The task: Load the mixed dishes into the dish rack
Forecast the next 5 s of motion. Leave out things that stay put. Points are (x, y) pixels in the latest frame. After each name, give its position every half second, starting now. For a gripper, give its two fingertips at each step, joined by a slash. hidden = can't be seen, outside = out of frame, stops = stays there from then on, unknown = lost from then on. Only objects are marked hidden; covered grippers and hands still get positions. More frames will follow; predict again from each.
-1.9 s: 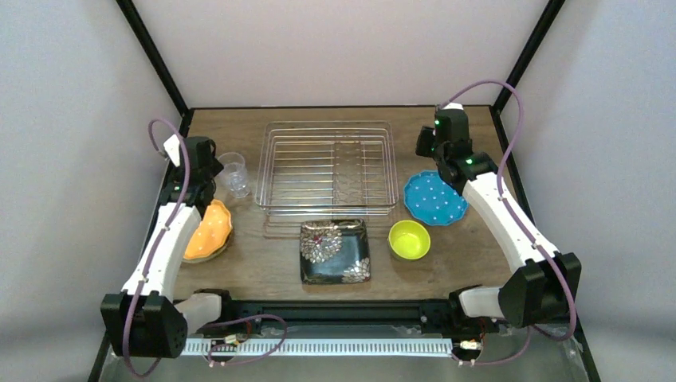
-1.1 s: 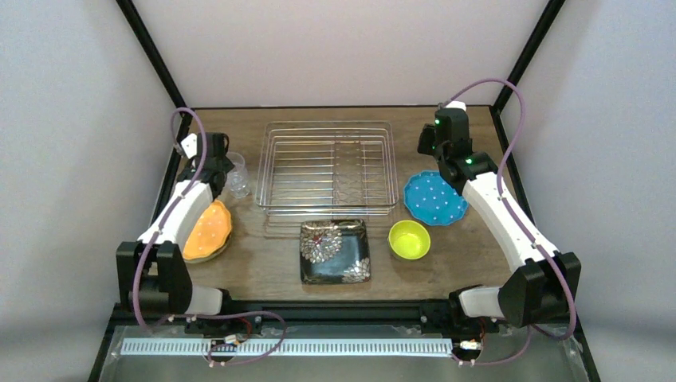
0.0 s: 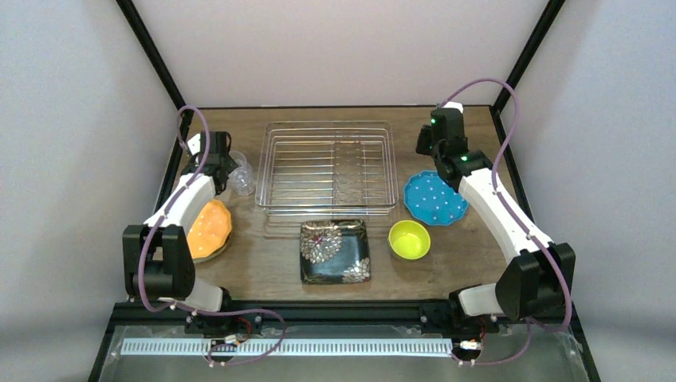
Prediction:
clear plastic cup: (237, 170) (237, 169) (232, 157) (232, 143) (242, 131) (259, 130) (275, 130) (296, 133) (318, 135) (326, 137) (326, 140)
left gripper: (236, 167)/(231, 171) (236, 167)/(231, 171) (231, 157)/(227, 161) (227, 147)/(224, 151) (232, 139)/(230, 142) (249, 138)/(248, 141) (263, 138)/(262, 142) (285, 140)/(284, 143) (306, 140)/(305, 143) (316, 141)/(315, 145) (323, 146)/(320, 149)
right gripper: (416, 150)/(419, 154) (416, 150)/(419, 154) (416, 150)/(419, 154) (413, 143)/(416, 149) (399, 135)/(401, 139) (379, 138)/(380, 141) (369, 147)/(370, 150) (363, 146)/(364, 148) (354, 138)/(355, 141) (346, 133)/(347, 136) (341, 137)/(342, 142)

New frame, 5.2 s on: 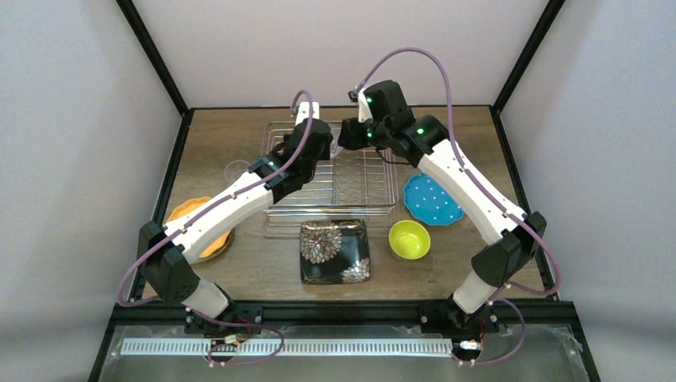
clear plastic cup: (326, 140) hidden hidden hidden hidden (345, 129) (347, 133) (348, 138) (350, 138) (351, 133) (353, 130)
left gripper: (326, 148)/(323, 151) (331, 145)/(328, 153) (335, 142)/(333, 154) (328, 136)/(325, 150) (314, 128)/(309, 142) (304, 121)/(297, 135) (311, 122)/(306, 136) (317, 122)/(315, 138) (321, 123)/(320, 139) stops
right gripper: (338, 140)/(340, 145) (336, 139)/(338, 143) (334, 138)/(336, 142) (337, 135)/(339, 139) (344, 132)/(345, 136) (349, 130)/(350, 134) (349, 133)/(349, 137) (348, 136)/(348, 141) (347, 136)/(346, 142) (345, 129)/(343, 139) (345, 126)/(343, 136)

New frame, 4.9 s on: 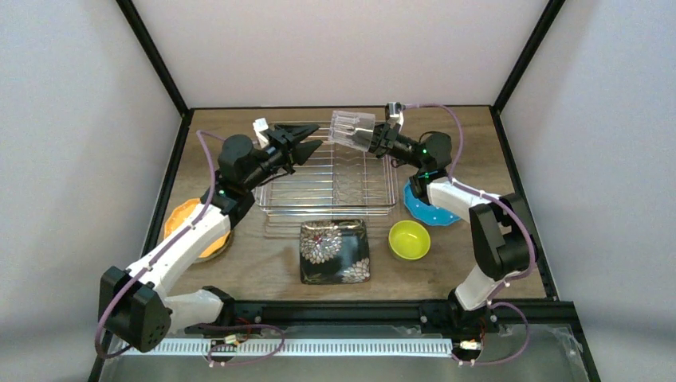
clear plastic cup: (353, 130) (352, 129) (348, 122) (340, 109) (336, 96) (333, 83) (336, 79) (339, 77) (336, 85) (333, 91) (332, 95)
left gripper: (320, 126)/(322, 141) (321, 123)/(324, 138) (323, 123)/(326, 138) (323, 123)/(324, 137) (325, 110)/(323, 125) (328, 90)/(323, 103) (329, 90)/(323, 104) (330, 95)/(323, 111) (335, 96)/(328, 114) (332, 104)/(329, 122) (334, 114)/(333, 132)
right gripper: (345, 126)/(343, 136) (345, 125)/(343, 136) (343, 119)/(341, 129) (341, 105)/(339, 115) (340, 91)/(339, 102) (340, 77)/(342, 92) (343, 75)/(344, 91) (346, 77)/(347, 92) (341, 86)/(343, 100) (338, 94)/(341, 107) (337, 98)/(340, 111)

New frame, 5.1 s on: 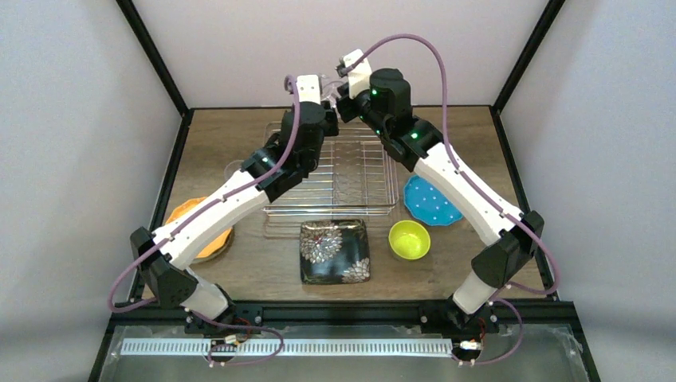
clear plastic cup: (332, 96) (329, 100) (327, 105) (325, 109) (322, 113) (320, 117) (317, 121) (315, 126) (313, 130) (310, 134) (308, 138)
left gripper: (335, 116)/(334, 134) (334, 117)/(333, 135) (332, 119)/(332, 135) (331, 120)/(331, 136) (330, 121)/(330, 136) (328, 122)/(329, 137) (327, 123)/(328, 137) (326, 125)/(327, 138) stops
right gripper: (337, 99)/(340, 112) (336, 101)/(339, 113) (335, 102)/(339, 115) (335, 104)/(338, 116) (334, 105)/(337, 117) (333, 107)/(336, 119) (332, 108)/(336, 120) (331, 110)/(335, 121) stops

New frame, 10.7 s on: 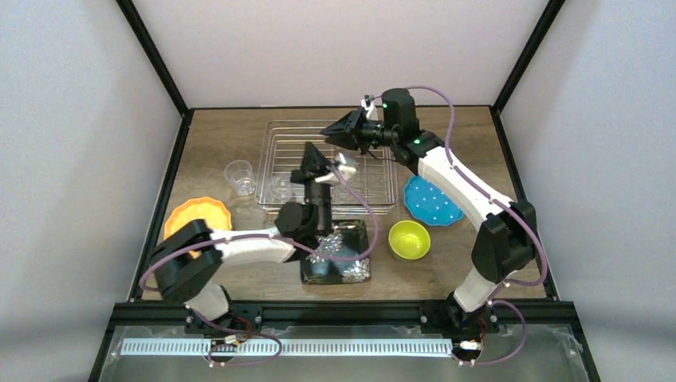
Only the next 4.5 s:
left gripper: (307, 142)/(313, 146) (321, 133)/(317, 140) (323, 130)/(313, 143) (309, 142)/(298, 159) (297, 159)/(287, 176) (290, 181)/(277, 191) (293, 182)/(279, 192) (295, 183)/(281, 194) stops
right gripper: (320, 132)/(324, 140) (325, 136)/(330, 144) (328, 142)/(334, 149) (328, 148)/(336, 153) (331, 153)/(338, 157) (336, 154)/(343, 158) (338, 154)/(346, 158) (341, 154)/(349, 158) stops

